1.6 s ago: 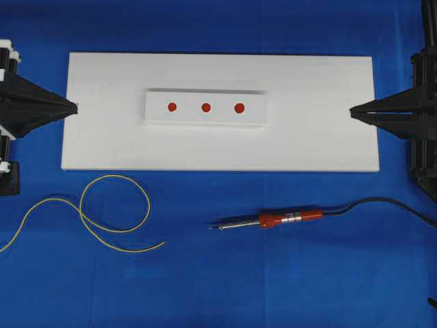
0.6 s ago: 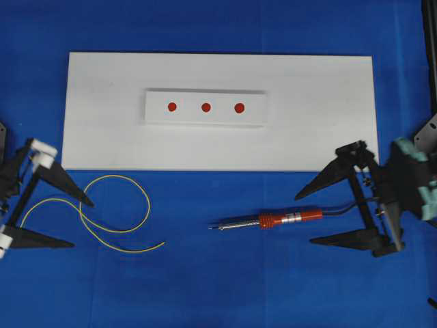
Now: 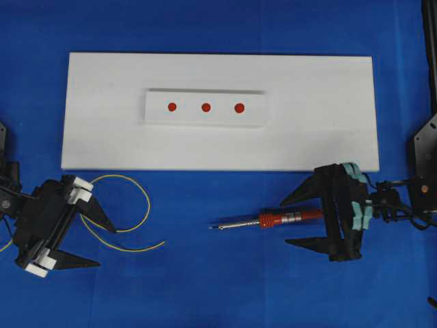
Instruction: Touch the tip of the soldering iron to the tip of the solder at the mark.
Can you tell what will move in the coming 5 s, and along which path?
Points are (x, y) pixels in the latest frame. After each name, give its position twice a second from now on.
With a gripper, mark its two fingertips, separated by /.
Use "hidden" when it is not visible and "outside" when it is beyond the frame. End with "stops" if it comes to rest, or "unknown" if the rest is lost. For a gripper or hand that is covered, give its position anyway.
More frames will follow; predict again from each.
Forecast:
yellow solder wire: (89, 217) (88, 217) (88, 218) (87, 218) (85, 221) (85, 214) (84, 193) (86, 173) (85, 169) (83, 169) (80, 170)
red-handled soldering iron: (273, 220) (272, 217) (271, 214) (274, 217) (288, 224) (289, 207) (281, 150) (279, 106) (281, 102) (275, 100) (259, 96)
robot's left gripper: (112, 231)/(92, 269) (121, 242)/(103, 276) (114, 256)/(112, 259) (115, 252)/(114, 255) (111, 261)/(109, 265) (114, 252)/(113, 256) (142, 167)/(142, 171) (153, 121)/(153, 125) (151, 114)/(152, 118) (138, 118)/(139, 121) (127, 120)/(128, 123)
robot's right gripper: (290, 246)/(285, 202) (282, 242)/(283, 200) (280, 220)/(280, 214) (282, 226)/(282, 221) (297, 230)/(296, 224) (299, 222)/(298, 216) (286, 155)/(287, 149) (285, 109)/(286, 103) (288, 109)/(289, 104) (279, 108)/(280, 102) (260, 102)/(261, 96)

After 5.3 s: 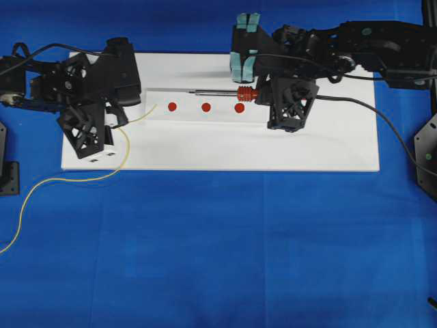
red-handled soldering iron: (251, 94) (248, 98) (243, 99) (234, 99) (230, 104) stops
robot's left gripper: (130, 120)/(131, 124) (143, 124)/(143, 128) (144, 122)/(145, 125) (145, 122)/(146, 126) (146, 121)/(147, 125) (149, 121)/(149, 124) (148, 121)/(149, 124) (148, 121)/(149, 124) (147, 121)/(148, 125) (147, 121)/(148, 124) (128, 126)/(129, 130)
robot's right gripper: (256, 102)/(257, 96) (252, 106)/(253, 100) (252, 107)/(253, 102) (239, 107)/(239, 101) stops

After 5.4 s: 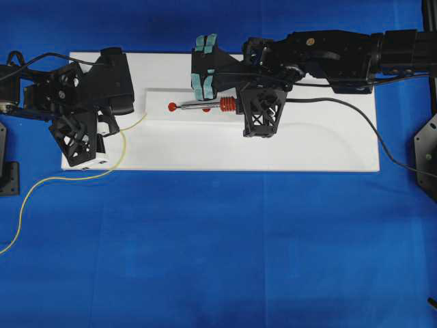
yellow solder wire: (76, 173) (76, 173) (80, 171) (92, 166) (99, 163) stops
red-handled soldering iron: (231, 104) (259, 100) (276, 99) (277, 100) (279, 100) (279, 100) (274, 102) (264, 106) stops
robot's left gripper: (120, 128)/(121, 132) (121, 128)/(121, 132) (130, 127)/(131, 130) (178, 123)/(179, 126) (183, 117)/(184, 121) (184, 122)/(185, 126) stops
robot's right gripper: (238, 110)/(239, 104) (257, 105)/(258, 100) (283, 107)/(284, 101) (284, 107)/(285, 101) (287, 108)/(288, 102) (287, 107)/(288, 101) (280, 111)/(281, 105) (271, 112)/(272, 107) stops

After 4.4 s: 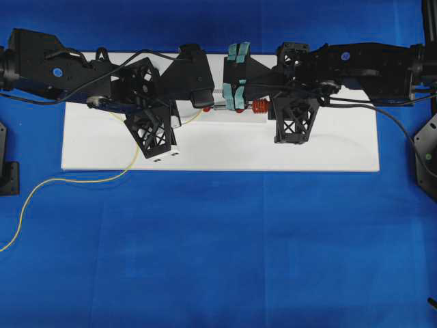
yellow solder wire: (100, 163) (100, 163) (100, 163) (100, 163) (99, 163) (98, 163) (96, 164) (95, 164) (103, 163) (117, 161) (117, 161)
red-handled soldering iron: (264, 106) (264, 106) (264, 106) (264, 106) (264, 106) (264, 106) (265, 105) (294, 104) (310, 104) stops
robot's left gripper: (183, 122)/(184, 126) (183, 123)/(184, 126) (183, 122)/(184, 126) (183, 123)/(184, 126) (183, 123)/(184, 126) (175, 122)/(176, 126) (167, 120)/(168, 124) (169, 120)/(170, 123) (177, 118)/(178, 121) (224, 124)/(225, 128) (224, 124)/(224, 127)
robot's right gripper: (271, 112)/(272, 106) (271, 113)/(272, 107) (271, 112)/(272, 107) (271, 113)/(272, 107) (271, 112)/(272, 107) (271, 112)/(272, 107) (271, 112)/(272, 106) (306, 110)/(307, 104) (317, 110)/(318, 104) stops

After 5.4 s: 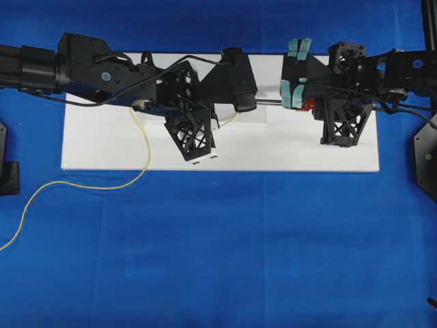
yellow solder wire: (117, 161) (117, 161) (116, 161) (116, 161) (116, 161) (116, 161) (116, 161) (111, 162) (100, 166) (100, 168) (96, 200)
red-handled soldering iron: (308, 105) (302, 108) (298, 109) (298, 109) (298, 109) (298, 109) (298, 109) (298, 109) (300, 108) (315, 107) (311, 161)
robot's left gripper: (221, 125)/(222, 128) (221, 125)/(222, 129) (219, 126)/(220, 129) (219, 126)/(220, 129) (219, 126)/(220, 129) (219, 125)/(220, 129) (219, 126)/(220, 129) (206, 122)/(207, 126) (177, 120)/(178, 124) (175, 120)/(176, 124) (166, 184)/(166, 188)
robot's right gripper: (314, 111)/(316, 105) (312, 115)/(313, 110) (309, 115)/(310, 110) (309, 115)/(310, 110) (309, 116)/(310, 110) (309, 115)/(310, 110) (309, 115)/(310, 110) (309, 115)/(310, 110) (306, 115)/(307, 109) (324, 111)/(326, 105) (317, 168)/(317, 162)

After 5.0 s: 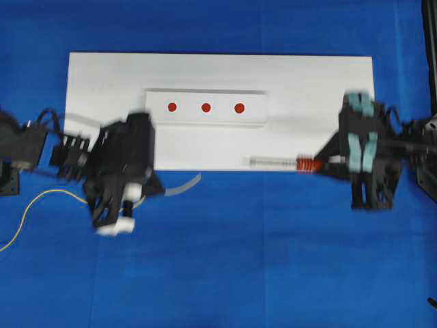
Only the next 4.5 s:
yellow solder wire: (96, 202) (94, 217) (94, 220) stops
red-handled soldering iron: (311, 165) (296, 226) (287, 244) stops
robot's left gripper: (165, 191)/(165, 195) (149, 253)/(148, 257) (151, 255)/(150, 259) (152, 239)/(139, 280) (142, 226)/(127, 272) (110, 150)/(95, 201) (60, 111)/(52, 161) (55, 115)/(49, 162) (55, 116)/(49, 162) unknown
robot's right gripper: (317, 174)/(317, 167) (303, 238)/(302, 232) (293, 248)/(292, 242) (295, 268)/(286, 224) (312, 247)/(301, 200) (354, 155)/(354, 101) (373, 139)/(377, 96) (357, 144)/(360, 106) (354, 149)/(356, 111) unknown

